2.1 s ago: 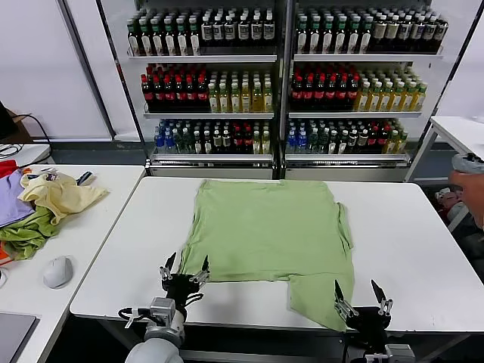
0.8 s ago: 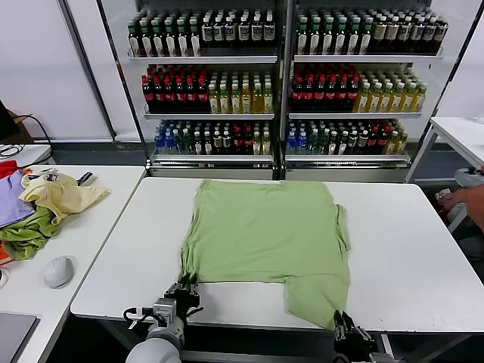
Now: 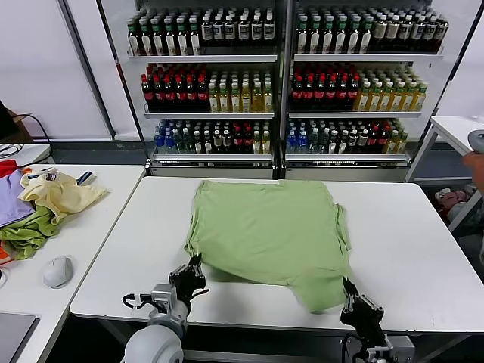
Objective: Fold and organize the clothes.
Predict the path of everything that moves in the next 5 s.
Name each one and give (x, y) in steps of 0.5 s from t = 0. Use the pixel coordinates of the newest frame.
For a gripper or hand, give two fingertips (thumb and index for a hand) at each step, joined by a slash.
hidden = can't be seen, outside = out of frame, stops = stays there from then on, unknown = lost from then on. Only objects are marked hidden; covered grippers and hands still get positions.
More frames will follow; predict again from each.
green shirt: (271, 235) (270, 226) (268, 219) (267, 216) (267, 216) (267, 216) (267, 216) (267, 222) (270, 237) (265, 256) (264, 261)
grey handheld controller: (481, 144) (467, 137) (456, 139) (456, 142) (454, 149) (445, 159) (444, 161) (456, 165) (468, 185) (479, 170) (454, 141)
human hand: (482, 138)/(464, 159) (478, 129)/(445, 152) (466, 128)/(434, 153) (467, 131)/(435, 154) (463, 137)/(434, 161) (452, 146)/(428, 173) (449, 149)/(429, 177) (462, 154)/(439, 180) (481, 173)/(440, 200) (482, 163)/(464, 181) (467, 128)/(436, 153)
robot's left gripper: (197, 250)/(199, 250) (199, 232)/(201, 232) (201, 223)/(203, 223) (194, 223)/(200, 224) (181, 231)/(204, 232) (184, 238)/(205, 238) (191, 240)/(197, 240) (192, 247)/(194, 247) (184, 268)/(186, 268) (166, 284)/(175, 284) (154, 257)/(181, 257)
robot's right gripper: (345, 268)/(342, 268) (345, 236)/(343, 236) (338, 218)/(336, 219) (334, 218)/(326, 219) (359, 231)/(333, 233) (353, 246)/(332, 247) (342, 253)/(337, 253) (344, 260)/(341, 260) (350, 279)/(347, 279) (358, 280)/(343, 282) (361, 244)/(329, 247)

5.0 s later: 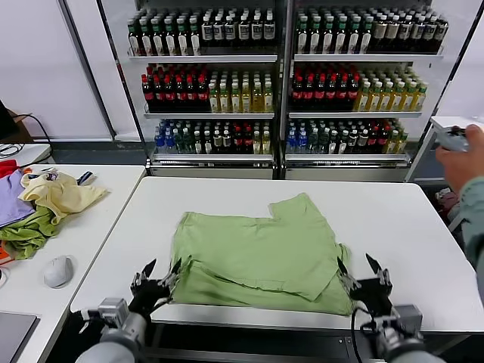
green shirt: (264, 261) (264, 261) (264, 261) (263, 260) (262, 259) (261, 257) (261, 255) (258, 268) (255, 272) stops
grey handheld controller: (454, 141) (430, 135) (421, 138) (420, 144) (422, 146) (429, 144) (439, 139) (444, 153) (453, 154) (455, 169) (445, 180)
human hand: (467, 128)/(436, 153) (439, 123)/(412, 147) (431, 125)/(406, 148) (427, 130)/(406, 157) (428, 132)/(411, 160) (436, 130)/(420, 158) (447, 125)/(432, 154) (451, 139)/(432, 167) (463, 140)/(436, 166) (464, 156)/(437, 181) (451, 168)/(431, 193)
robot's left gripper: (154, 257)/(181, 257) (167, 230)/(193, 229) (171, 216)/(196, 216) (173, 217)/(196, 217) (181, 223)/(194, 223) (185, 222)/(188, 222) (177, 217)/(179, 217) (179, 243)/(180, 243) (170, 248)/(180, 249) (157, 256)/(184, 256) (164, 268)/(184, 265)
robot's right gripper: (361, 244)/(329, 247) (333, 212)/(306, 215) (324, 199)/(299, 201) (314, 202)/(294, 203) (307, 208)/(300, 208) (307, 198)/(305, 198) (315, 195)/(313, 196) (326, 230)/(324, 230) (329, 249)/(317, 249) (338, 257)/(309, 259) (340, 259)/(309, 262)

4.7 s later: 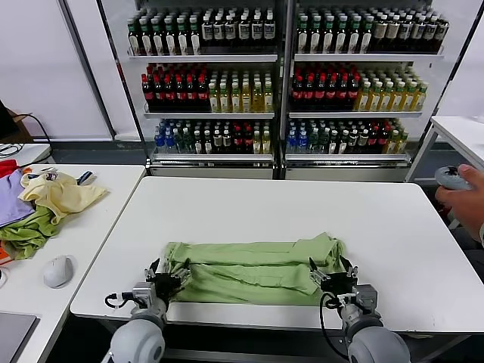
green shirt: (255, 272) (253, 271) (220, 267) (214, 266) (227, 266) (240, 266) (245, 267) (247, 267) (247, 267) (236, 264) (171, 243)
grey handheld controller: (453, 180) (440, 179) (440, 145) hidden hidden hidden (464, 154) (464, 169) (464, 180) (448, 149) (466, 108)
human hand: (461, 167)/(436, 194) (444, 168)/(427, 193) (446, 134)/(424, 159) outside outside outside (470, 148)/(447, 163) (469, 161)/(445, 185) (465, 170)/(445, 198) (444, 142)/(432, 164) (468, 99)/(449, 126)
robot's left gripper: (158, 263)/(187, 262) (166, 266)/(179, 264) (139, 253)/(141, 252) (144, 228)/(146, 228) (224, 235)/(226, 234) (273, 244)/(282, 244) (259, 237)/(285, 239) (192, 247)/(220, 245) (199, 264)/(214, 263) (197, 255)/(199, 255) (136, 213)/(138, 213)
robot's right gripper: (340, 259)/(310, 261) (340, 259)/(309, 261) (341, 257)/(310, 260) (339, 259)/(308, 262) (343, 261)/(312, 263) (342, 261)/(311, 263) (341, 258)/(310, 260) (337, 257)/(307, 259) (339, 257)/(308, 259) (340, 254)/(309, 256) (336, 250)/(305, 252)

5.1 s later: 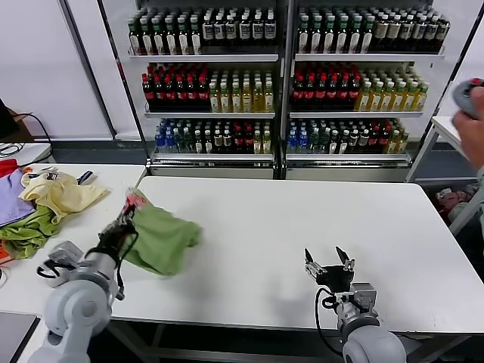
green shirt: (156, 237) (193, 234) (225, 237) (235, 238) (244, 240) (247, 239) (270, 234) (290, 231) stops
grey handheld controller: (471, 99) hidden hidden hidden (476, 148) (479, 148) (482, 144) hidden hidden hidden hidden
human hand: (476, 90)/(454, 119) outside outside outside (482, 144)/(459, 159) (482, 144)/(462, 159) (482, 141)/(468, 158) outside outside outside outside
robot's left gripper: (131, 205)/(133, 204) (200, 205)/(202, 204) (271, 222)/(278, 223) (262, 219)/(286, 222) (195, 227)/(225, 226) (166, 237)/(197, 233) (166, 238)/(197, 234) (175, 240)/(206, 238) (184, 246)/(216, 245) (188, 251)/(221, 251) (185, 251)/(219, 252)
robot's right gripper: (336, 249)/(305, 251) (341, 250)/(310, 251) (345, 246)/(314, 246) (332, 239)/(302, 240) (301, 233)/(274, 234) (289, 232)/(272, 233) (304, 223)/(302, 223) (339, 212)/(331, 213) (373, 223)/(345, 224) (382, 241)/(347, 242) (386, 244)/(349, 246)

